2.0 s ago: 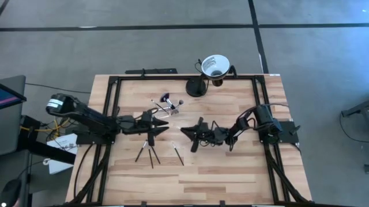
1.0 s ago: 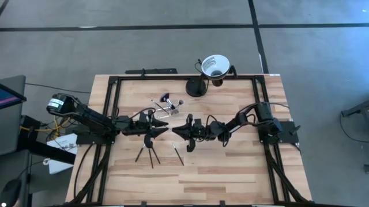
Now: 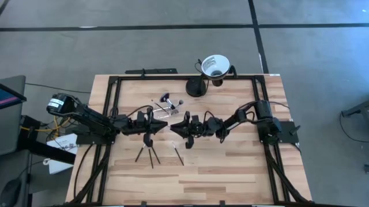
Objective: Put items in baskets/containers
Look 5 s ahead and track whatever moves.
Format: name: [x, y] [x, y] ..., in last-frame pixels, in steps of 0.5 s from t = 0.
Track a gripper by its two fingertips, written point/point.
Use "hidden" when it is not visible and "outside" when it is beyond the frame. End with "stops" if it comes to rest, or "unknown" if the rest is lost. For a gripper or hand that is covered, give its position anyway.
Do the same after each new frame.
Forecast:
light-handled makeup brush: [175, 128] [173, 119] [164, 110] [162, 108] stops
robot's left gripper: [168, 123]/[168, 123] [165, 117]/[165, 117] [155, 101]/[155, 101] [154, 103]/[154, 103] [153, 105]/[153, 105] [152, 103]/[153, 105] [155, 100]/[157, 103] [155, 101]/[157, 104] [157, 108]/[158, 111] stops
robot's right gripper: [170, 129]/[170, 126] [174, 122]/[176, 115] [178, 128]/[179, 120] [178, 129]/[179, 122] [178, 130]/[179, 122] [178, 130]/[179, 123] [175, 146]/[177, 138] [174, 145]/[177, 139] [173, 145]/[176, 140] [171, 147]/[175, 142] [175, 144]/[175, 143]

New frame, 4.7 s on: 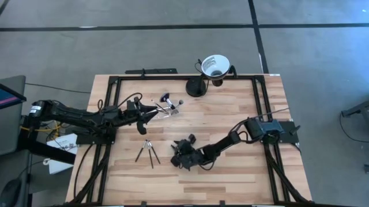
thin black makeup brush: [178, 155] [178, 146] [178, 138] [178, 129] [170, 124] [164, 119] [161, 118] [158, 118] stops
robot's left gripper: [157, 108]/[158, 111] [157, 108]/[158, 111] [158, 125]/[156, 129] [157, 127]/[156, 131] [164, 125]/[163, 129] [164, 121]/[163, 126] [163, 121]/[162, 125] [166, 119]/[165, 124] [166, 118]/[165, 123] [166, 120]/[166, 120] [166, 118]/[166, 118]
robot's right gripper: [173, 145]/[176, 142] [173, 145]/[173, 144] [169, 132]/[169, 132] [172, 127]/[172, 126] [165, 116]/[165, 115] [158, 116]/[158, 116] [151, 116]/[151, 115] [150, 116]/[150, 116] [150, 117]/[150, 116] [149, 119]/[149, 118] [149, 116]/[149, 115]

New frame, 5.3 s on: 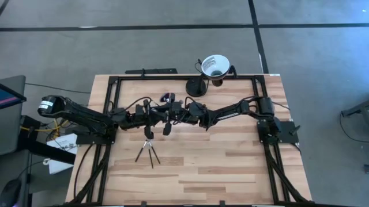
thin black makeup brush: [157, 112] [159, 107] [164, 109] [164, 108] [160, 106] stops
robot's left gripper: [166, 113]/[166, 113] [166, 111]/[166, 111] [165, 109]/[165, 109] [163, 106]/[163, 106] [158, 106]/[158, 106] [160, 108]/[160, 108] [160, 108]/[161, 109] [160, 108]/[163, 111] [155, 135]/[156, 139] [145, 145]/[147, 149] [145, 140]/[147, 143]
robot's right gripper: [150, 112]/[150, 110] [150, 110]/[151, 104] [156, 113]/[158, 103] [172, 120]/[174, 110] [176, 131]/[178, 121] stops

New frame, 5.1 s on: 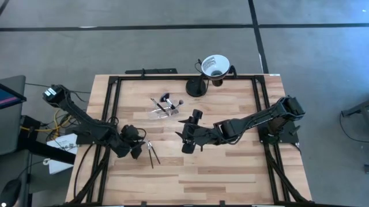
thin black makeup brush: [140, 149] [140, 149] [140, 149] [140, 148] [140, 148] [142, 139] [146, 124] [153, 112] [152, 102] [149, 107] [145, 116]
robot's left gripper: [144, 139]/[145, 143] [140, 139]/[142, 141] [143, 137]/[146, 140] [144, 139]/[146, 142] [146, 141]/[146, 141] [149, 138]/[149, 138] [147, 119]/[147, 119] [156, 109]/[156, 109] [155, 99]/[155, 100] [160, 100]/[160, 100] [147, 114]/[147, 114]
robot's right gripper: [176, 132]/[178, 122] [175, 133]/[178, 123] [175, 133]/[178, 123] [175, 133]/[178, 123] [175, 133]/[178, 123] [175, 133]/[178, 123] [174, 132]/[177, 122] [174, 131]/[176, 122] [173, 132]/[175, 122] [172, 129]/[175, 120] [163, 123]/[165, 114]

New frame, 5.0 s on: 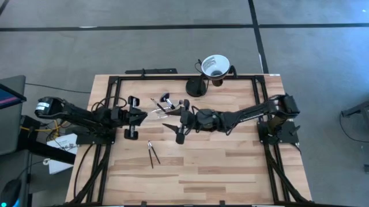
thin black makeup brush: [145, 116] [144, 117] [144, 117] [146, 115] [148, 113] [153, 108] [155, 108] [156, 110] stops
robot's left gripper: [147, 114]/[147, 114] [147, 116]/[147, 116] [146, 116]/[146, 116] [146, 116]/[146, 116] [148, 111]/[148, 113] [144, 106]/[145, 110] [135, 115]/[134, 120] stops
robot's right gripper: [163, 123]/[165, 114] [144, 125]/[145, 115] [142, 122]/[142, 116] [142, 117]/[142, 116] [143, 114]/[143, 113] [147, 103]/[147, 102] [149, 104]/[149, 104] [148, 109]/[149, 108] [147, 109]/[149, 106] [146, 108]/[150, 103] [145, 110]/[149, 102]

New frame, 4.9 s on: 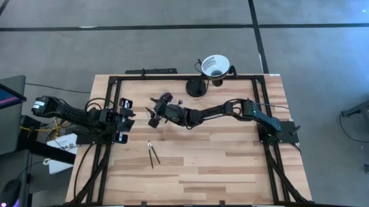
thin black makeup brush: [155, 152] [155, 152] [155, 152] [155, 152] [157, 149] [158, 148] [159, 147] [163, 141] [171, 128] [177, 117] [169, 120]
thin black makeup brush: [150, 156] [150, 156] [150, 156] [150, 156] [148, 160] stops
robot's left gripper: [135, 115]/[134, 120] [135, 115]/[134, 120] [135, 115]/[134, 120] [135, 115]/[134, 120] [135, 115]/[134, 120] [135, 115]/[134, 120] [135, 115]/[134, 120] [135, 115]/[134, 120] [137, 118]/[135, 123] [155, 110]/[155, 114] [155, 115]/[155, 120]
robot's right gripper: [145, 107]/[150, 100] [157, 135]/[159, 127] [154, 151]/[157, 146] [153, 153]/[155, 148] [157, 151]/[159, 146] [158, 151]/[160, 146] [161, 152]/[162, 148] [160, 146]/[160, 146] [182, 116]/[183, 116] [175, 116]/[176, 115] [168, 120]/[169, 120]

